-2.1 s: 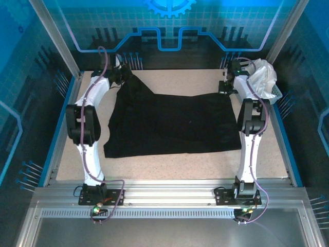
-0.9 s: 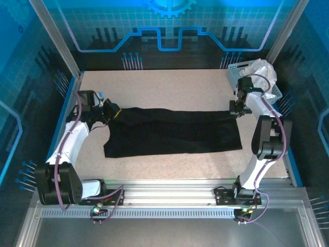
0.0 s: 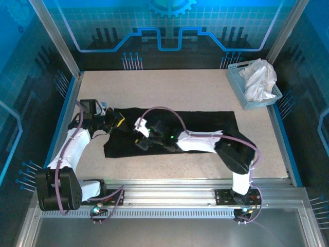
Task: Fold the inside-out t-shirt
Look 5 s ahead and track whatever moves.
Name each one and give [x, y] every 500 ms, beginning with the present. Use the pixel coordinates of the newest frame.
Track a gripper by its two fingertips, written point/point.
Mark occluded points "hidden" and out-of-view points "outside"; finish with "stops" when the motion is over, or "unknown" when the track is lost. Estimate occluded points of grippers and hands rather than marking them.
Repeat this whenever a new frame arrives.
black t-shirt: [171, 132] [171, 132] [171, 132] [171, 132] [171, 132] [172, 132] [172, 132] [158, 128] [145, 125] [131, 121] [149, 122]
robot's left gripper: [124, 119]/[124, 119] [124, 117]/[124, 117] [122, 120]/[122, 120] [115, 133]/[120, 126] [110, 129]/[122, 118] [112, 130]/[125, 120] [124, 130]/[131, 125] [131, 129]/[131, 128] [110, 113]/[110, 113] [97, 102]/[97, 102] [151, 109]/[152, 109]
robot's right gripper: [138, 139]/[148, 124] [134, 126]/[141, 118] [144, 124]/[144, 124] [145, 134]/[149, 126] [144, 129]/[146, 128] [145, 132]/[147, 130] [143, 128]/[146, 126] [153, 120]/[156, 118] [180, 119]/[183, 118] [190, 121]/[193, 120] [194, 121]/[197, 120]

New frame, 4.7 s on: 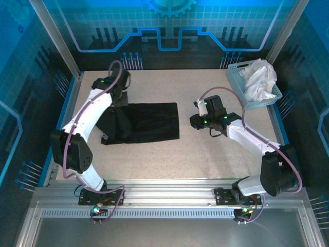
black t-shirt: [137, 121] [157, 123] [158, 123] [158, 123] [158, 123] [159, 124] [159, 124] [163, 121] [166, 119] [169, 122] [172, 129]
robot's left gripper: [116, 103]/[117, 103] [165, 111]/[170, 110] [143, 111]/[153, 104] [156, 127]/[167, 122] [188, 124]/[197, 121] [147, 118]/[157, 112] [143, 121]/[154, 116] [143, 121]/[153, 115] [145, 99]/[155, 94] [140, 108]/[150, 103] [153, 149]/[164, 146]
robot's right gripper: [192, 121]/[195, 120] [195, 122]/[198, 121] [183, 122]/[189, 121] [183, 116]/[190, 115] [207, 110]/[213, 111] [175, 105]/[181, 104] [179, 103]/[179, 103] [184, 97]/[190, 96] [187, 108]/[196, 106] [183, 123]/[189, 122] [189, 107]/[197, 106]

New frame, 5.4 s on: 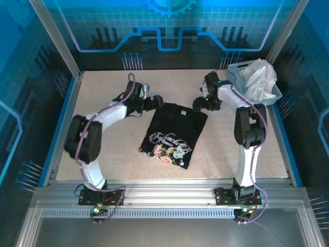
black t-shirt: [174, 135] [173, 135] [173, 135] [175, 115] [175, 85] [171, 109] [169, 124] [170, 124] [153, 116] [108, 100] [99, 96]
robot's left gripper: [149, 107]/[162, 103] [156, 107]/[167, 105] [166, 111]/[169, 111] [164, 91]/[164, 91] [158, 80]/[158, 80] [152, 120]/[153, 119] [143, 121]/[151, 117] [145, 127]/[155, 122] [140, 114]/[141, 113] [87, 92]/[93, 93] [85, 88]/[105, 86]
robot's right gripper: [196, 110]/[209, 110] [192, 115]/[203, 114] [190, 114]/[192, 114] [191, 90]/[191, 90] [191, 80]/[191, 79] [184, 112]/[185, 112] [179, 113]/[186, 110] [184, 110]/[195, 106] [188, 114]/[199, 110] [189, 116]/[199, 113] [207, 114]/[225, 111]

